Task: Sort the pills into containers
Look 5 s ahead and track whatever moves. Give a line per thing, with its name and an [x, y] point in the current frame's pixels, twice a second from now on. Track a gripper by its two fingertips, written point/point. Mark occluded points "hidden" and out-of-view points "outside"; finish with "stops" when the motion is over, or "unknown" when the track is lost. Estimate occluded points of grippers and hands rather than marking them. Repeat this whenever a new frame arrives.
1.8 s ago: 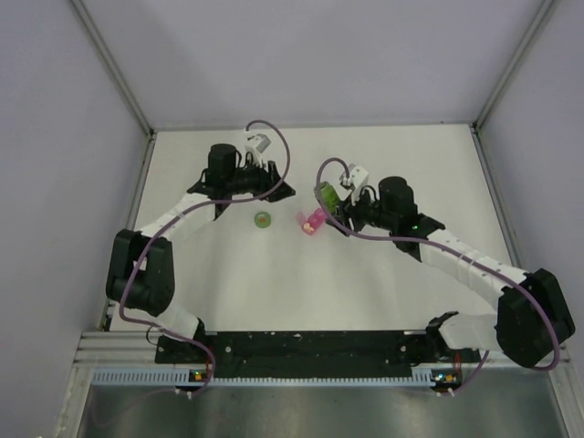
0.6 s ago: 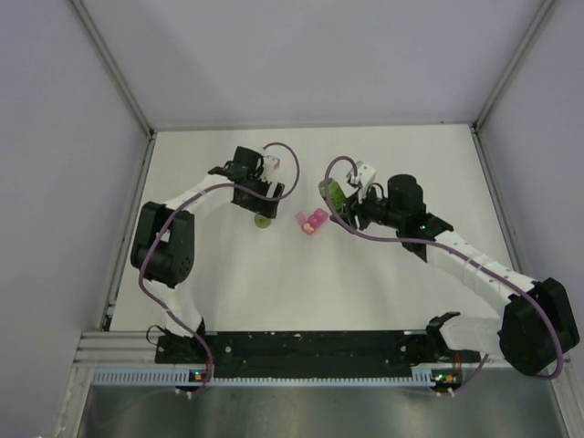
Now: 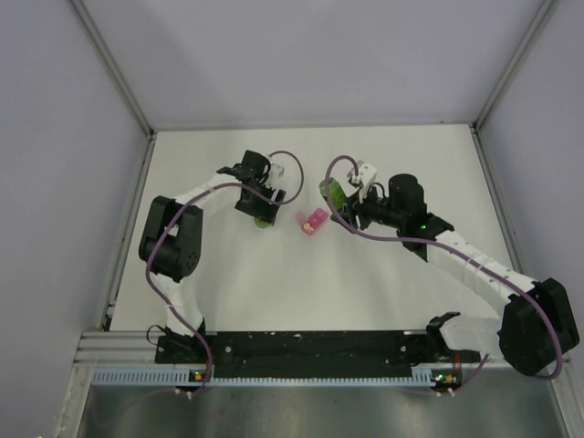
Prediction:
green pill bottle: [335, 194] [335, 193] [336, 197] [329, 209] [323, 214] [318, 219] [315, 222] [314, 227] [313, 236] [311, 235] [310, 225]
green bottle cap: [263, 220] [263, 220] [265, 218] [289, 198] [296, 199] [298, 207] [299, 212] [298, 217] [297, 227] [296, 225] [296, 216]
robot's left gripper: [253, 215]/[273, 224] [254, 218]/[272, 226] [259, 218]/[272, 224] [283, 187]/[290, 198] [299, 198]/[301, 208] [299, 205]/[301, 215] [300, 210]/[302, 221] [301, 215]/[301, 227] [301, 226]/[299, 241] [303, 215]/[302, 241] [301, 207]/[304, 232]
robot's right gripper: [333, 214]/[343, 202] [334, 214]/[343, 202] [334, 216]/[344, 204] [332, 229]/[338, 214] [323, 236]/[326, 221] [321, 242]/[323, 227] [321, 242]/[324, 227] [321, 247]/[323, 232] [322, 260]/[322, 246] [320, 257]/[320, 243] [317, 249]/[318, 234]

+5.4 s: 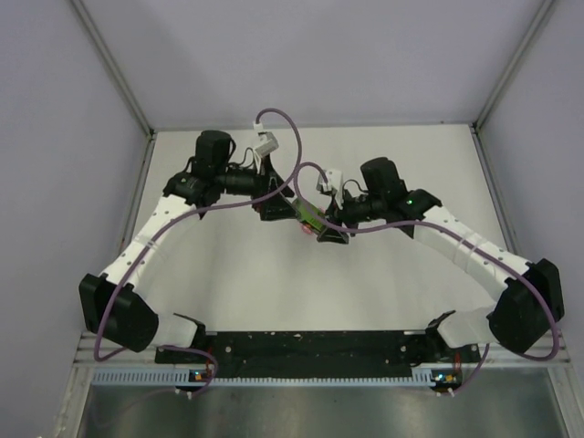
green pill bottle: [310, 216] [312, 198] [313, 197] [313, 197] [311, 217] [305, 232] [304, 213] [309, 193] [309, 191] [309, 191] [310, 221]
green bottle cap: [297, 206] [299, 188] [300, 186] [300, 186] [297, 206] [291, 222] [290, 202] [297, 182] [297, 181] [297, 181] [296, 210]
robot's left gripper: [294, 195]/[301, 213] [289, 180]/[304, 186] [295, 184]/[309, 187] [298, 186]/[309, 189] [300, 206]/[304, 217] [298, 217]/[296, 242] [293, 191]/[303, 210] [288, 179]/[304, 183] [290, 183]/[305, 183] [297, 184]/[307, 184] [301, 208]/[301, 220]
robot's right gripper: [318, 237]/[321, 222] [317, 220]/[324, 205] [318, 219]/[325, 203] [317, 219]/[324, 204] [318, 241]/[321, 226] [314, 256]/[313, 242] [310, 233]/[313, 218] [314, 215]/[321, 201] [314, 214]/[322, 200] [314, 215]/[322, 201] [317, 244]/[319, 229]

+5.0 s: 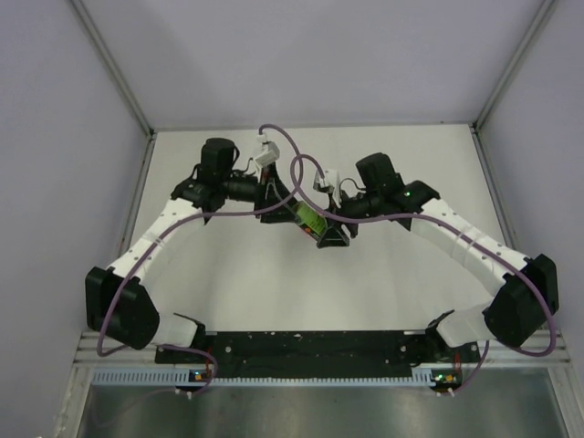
green pill bottle: [310, 221] [305, 225] [302, 207] [305, 192] [306, 202] [306, 225] [298, 223] [299, 206] [301, 197] [300, 202] [298, 212]
green bottle cap: [296, 210] [291, 215] [289, 197] [294, 182] [295, 191] [292, 214] [287, 214] [288, 196] [291, 187] [290, 193] [287, 203]
robot's left gripper: [301, 207]/[301, 219] [301, 216]/[298, 243] [293, 191]/[303, 210] [287, 178]/[304, 182] [292, 183]/[302, 186] [298, 212]/[299, 225] [299, 214]/[299, 240] [290, 189]/[303, 205] [289, 180]/[304, 184] [294, 184]/[303, 189] [297, 209]/[296, 225]
robot's right gripper: [317, 243]/[319, 229] [311, 246]/[310, 233] [308, 228]/[311, 213] [310, 213]/[316, 197] [312, 213]/[319, 198] [316, 247]/[318, 232] [306, 246]/[305, 231] [305, 221]/[310, 205] [307, 214]/[314, 198] [308, 216]/[315, 200] [308, 245]/[309, 230]

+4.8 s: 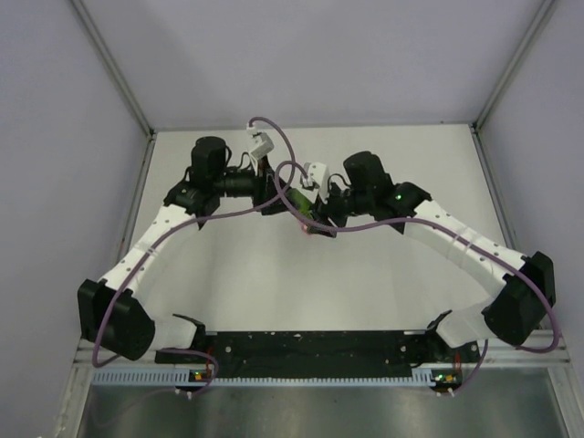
green pill bottle: [300, 204] [296, 220] [297, 208] [301, 192] [301, 190] [301, 211] [299, 224] [298, 203] [299, 194] [299, 198] [299, 200]
green bottle cap: [289, 195] [285, 212] [287, 198] [292, 183] [292, 181] [289, 202] [287, 214] [287, 193] [290, 185] [289, 188] [289, 191]
robot's left gripper: [296, 194]/[301, 205] [297, 214]/[294, 237] [287, 192]/[298, 211] [286, 186]/[300, 189] [288, 185]/[299, 187] [294, 192]/[299, 200] [295, 212]/[291, 237] [287, 192]/[298, 211] [286, 182]/[297, 185] [291, 186]/[297, 195] [292, 186]/[301, 203]
robot's right gripper: [308, 228]/[313, 212] [307, 250]/[306, 236] [302, 230]/[305, 216] [306, 213]/[313, 198] [307, 215]/[314, 200] [308, 224]/[313, 209] [309, 249]/[308, 235] [304, 227]/[307, 211] [305, 215]/[311, 200] [304, 221]/[310, 206] [305, 225]/[310, 209]

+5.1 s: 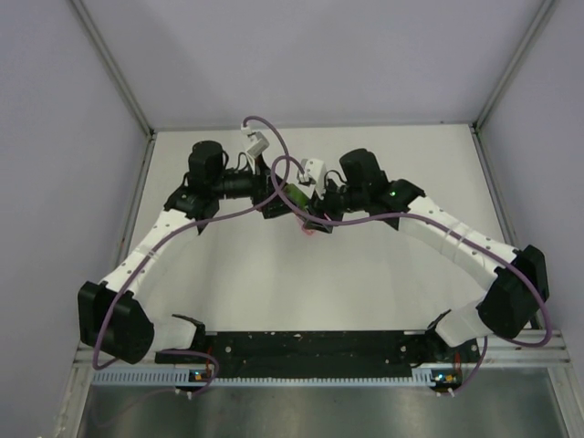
green pill bottle: [298, 201] [299, 200] [300, 199] [280, 189] [258, 197] [254, 204] stops
green bottle cap: [289, 192] [290, 191] [291, 189] [270, 179] hidden hidden hidden hidden [257, 193] hidden [257, 193]
robot's left gripper: [292, 188]/[302, 205] [295, 192]/[303, 204] [300, 195]/[305, 203] [273, 183]/[282, 189] [248, 186]/[262, 192] [246, 195]/[260, 200] [249, 199]/[263, 204] [250, 196]/[264, 201] [242, 197]/[268, 206] [244, 183]/[269, 194] [262, 191]/[280, 209]
robot's right gripper: [305, 224]/[310, 209] [305, 224]/[310, 208] [306, 223]/[313, 208] [310, 224]/[323, 197] [320, 221]/[336, 195] [328, 224]/[344, 200] [327, 222]/[344, 199] [328, 222]/[345, 198] [328, 221]/[345, 198] [330, 221]/[348, 198] [331, 212]/[349, 195]

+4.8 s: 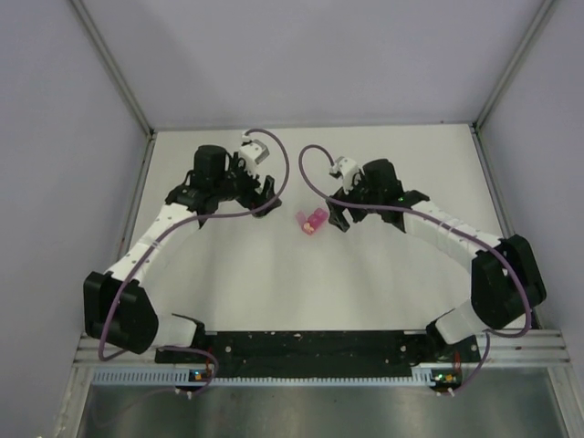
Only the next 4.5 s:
pink pill box: [313, 222] [313, 222] [313, 222] [312, 222] [308, 224] [306, 226] [302, 228] stops
robot's left gripper: [260, 186]/[280, 202] [257, 201]/[275, 222] [255, 205]/[273, 227] [254, 205]/[273, 226] [254, 204]/[272, 226] [253, 204]/[271, 225] [252, 206]/[270, 227] [251, 211]/[268, 233] [249, 214]/[267, 237] [248, 215]/[266, 238]
robot's right gripper: [331, 220]/[348, 201] [330, 213]/[345, 199] [320, 216]/[333, 206] [316, 221]/[326, 212] [316, 224]/[324, 216] [316, 232]/[324, 225] [309, 243]/[317, 235] [314, 237]/[324, 220] [314, 240]/[320, 219] [310, 241]/[315, 221]

